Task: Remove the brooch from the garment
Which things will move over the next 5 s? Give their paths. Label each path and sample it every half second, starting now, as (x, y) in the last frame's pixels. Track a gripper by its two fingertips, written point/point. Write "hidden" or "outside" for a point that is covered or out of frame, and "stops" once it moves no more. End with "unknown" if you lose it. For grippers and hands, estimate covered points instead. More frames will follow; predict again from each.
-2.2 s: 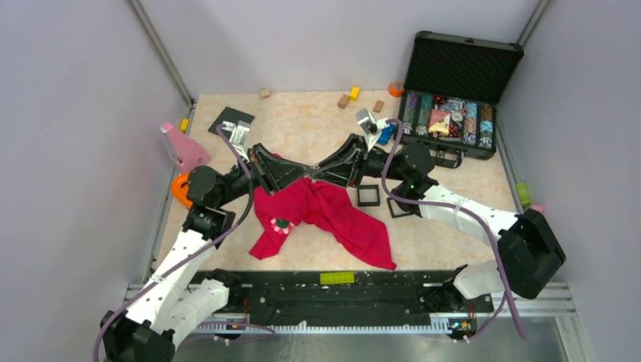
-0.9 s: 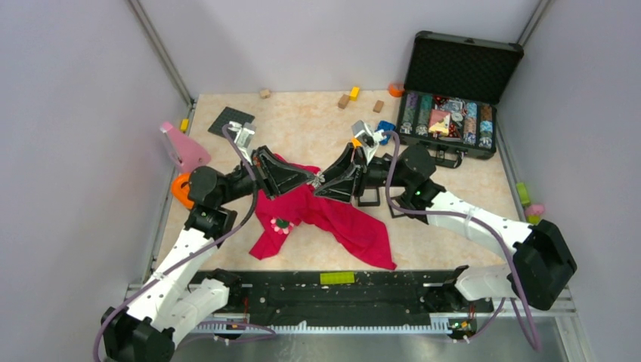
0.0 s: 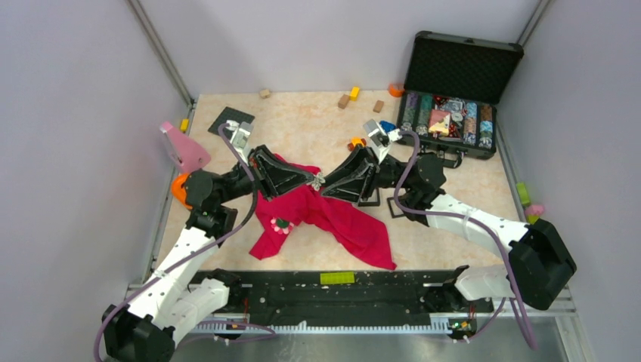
robot's right gripper: (320, 191)/(318, 184) (319, 187)/(318, 183) (317, 186)/(316, 183) (318, 189)/(316, 182) (319, 191)/(317, 183) (316, 191)/(314, 184) (313, 189)/(312, 184) (312, 189)/(311, 183) (312, 183)/(311, 179) stops

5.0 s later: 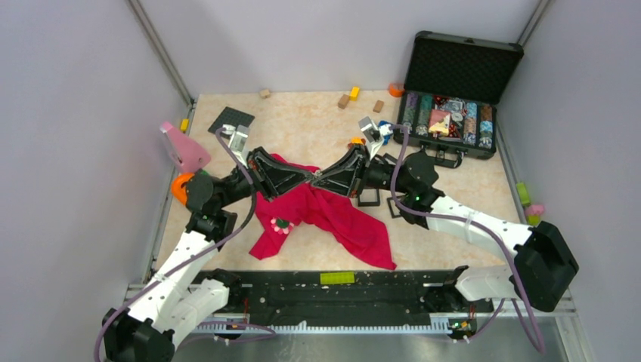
small silver brooch: (317, 177) (320, 178) (323, 178) (331, 180) hidden (366, 209) (366, 206) (367, 202) (369, 197) (368, 192) (366, 189)
robot's left gripper: (311, 173)/(311, 173) (312, 174)/(312, 174) (312, 175)/(312, 175) (326, 176)/(326, 176) (360, 189)/(360, 189) (361, 222)/(361, 222) (366, 210)/(366, 210) (367, 208)/(367, 208) (356, 195)/(369, 226) (334, 172)/(342, 179) (355, 189)/(354, 189)
robot's right gripper: (312, 179)/(312, 178) (315, 180)/(315, 177) (327, 180)/(327, 168) (351, 170)/(360, 164) (396, 193)/(420, 196) (376, 182)/(390, 191) (371, 198)/(380, 205) (369, 201)/(370, 202) (374, 193)/(374, 193) (378, 184)/(378, 184) (372, 181)/(372, 181)

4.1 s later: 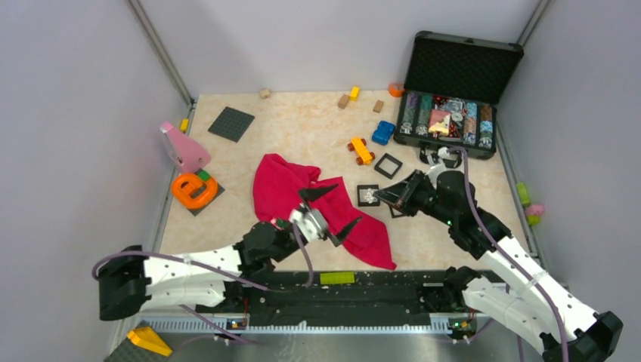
small silver brooch: (370, 195) (368, 192) (365, 188) (363, 185) (362, 186) (362, 187) (373, 191) (388, 198) (395, 200) (397, 202) (399, 204)
robot's left gripper: (341, 186)/(362, 216) (348, 182)/(350, 183) (355, 188)/(353, 188) (357, 185)/(356, 185) (358, 185)/(358, 185) (359, 185)/(359, 185) (370, 188)/(370, 188) (388, 197)/(388, 197) (394, 197)/(394, 197) (398, 201)/(398, 201) (400, 199)/(400, 199)
robot's right gripper: (376, 193)/(376, 193) (376, 182)/(377, 182) (371, 181)/(371, 181) (369, 183)/(369, 183) (368, 184)/(368, 184) (366, 184)/(370, 182) (398, 175)/(412, 177) (410, 180)/(426, 183) (414, 180)/(431, 184) stops

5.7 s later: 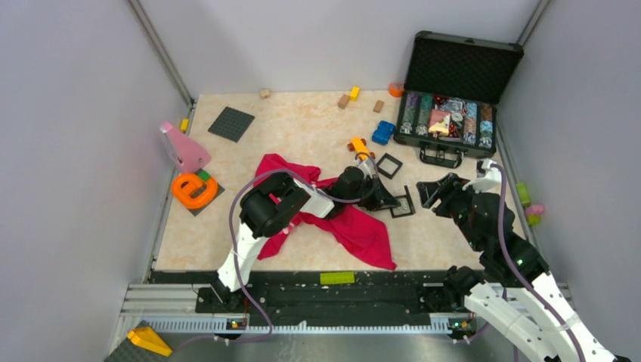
robot's left gripper: (399, 204)/(400, 204) (395, 204)/(401, 202) (386, 199)/(393, 198) (362, 189)/(370, 188) (335, 190)/(343, 190) (326, 189)/(334, 188) (325, 190)/(333, 190) (323, 191)/(331, 191) (322, 191)/(330, 191) stops
robot's right gripper: (419, 182)/(435, 186) (419, 183)/(435, 186) (420, 183)/(435, 186) (405, 201)/(416, 203) (397, 200)/(410, 200) (401, 196)/(413, 195) (400, 197)/(406, 197) (393, 202)/(393, 202) (381, 205)/(407, 203) (383, 209)/(410, 207) (405, 198)/(430, 203)

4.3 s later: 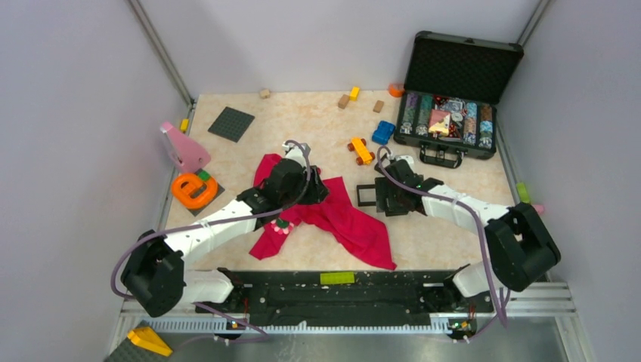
red garment: (320, 212) (320, 212) (320, 212) (320, 212) (320, 212) (318, 209) (313, 204) (310, 202) (311, 205) stops
pink and green flower brooch: (281, 225) (281, 225) (281, 225) (281, 225) (281, 225) (283, 221) (286, 214) (289, 208) (294, 207) stops
black square display box: (397, 205) (408, 202) (419, 200) hidden (427, 196) hidden hidden hidden hidden (427, 196) (427, 196)
robot's left gripper: (320, 191)/(328, 191) (318, 191)/(326, 191) (312, 191)/(321, 191) (267, 195)/(290, 188) (247, 216)/(265, 203) (265, 215)/(271, 210) (274, 193)/(274, 193) (286, 188)/(286, 188) (293, 185)/(293, 185) stops
robot's right gripper: (381, 206)/(409, 204) (394, 203)/(420, 205) (414, 194)/(441, 200) (372, 187)/(400, 186) (327, 213)/(350, 203) (309, 210)/(316, 206) (302, 169)/(311, 164) (315, 208)/(327, 195) (309, 219)/(315, 210) (301, 216)/(307, 208) (302, 212)/(305, 209)

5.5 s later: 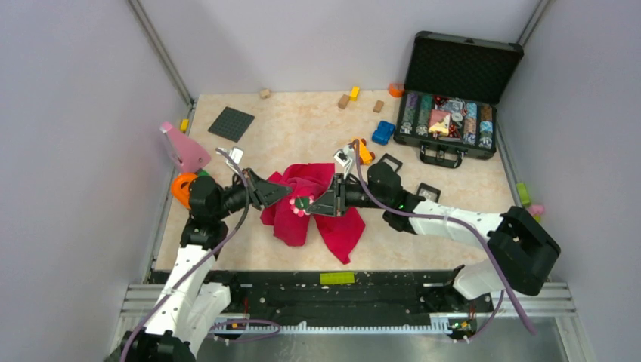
red garment: (314, 207) (314, 207) (315, 208) (317, 210) (316, 212) (316, 213) (316, 214) (316, 214) (311, 186) (305, 166) (307, 216)
pink and green flower brooch: (301, 205) (312, 203) (319, 194) (333, 203) (324, 181) (325, 184) (326, 189) (325, 183) (309, 122) (297, 98) (301, 161)
robot's left gripper: (291, 188)/(291, 188) (291, 190)/(292, 190) (284, 187)/(294, 191) (305, 193)/(311, 212) (312, 162)/(316, 194) (320, 169)/(318, 198) (324, 184)/(322, 199) (320, 186)/(320, 186) (301, 114)/(301, 114) (286, 100)/(286, 100) (297, 178)/(297, 178)
robot's right gripper: (307, 208)/(308, 208) (318, 209)/(318, 208) (325, 198)/(325, 197) (341, 208)/(341, 208) (331, 184)/(332, 183) (335, 198)/(335, 197) (335, 200)/(335, 199) (333, 199)/(338, 171) (346, 171)/(362, 142) (346, 156)/(365, 130) (334, 197)/(345, 177)

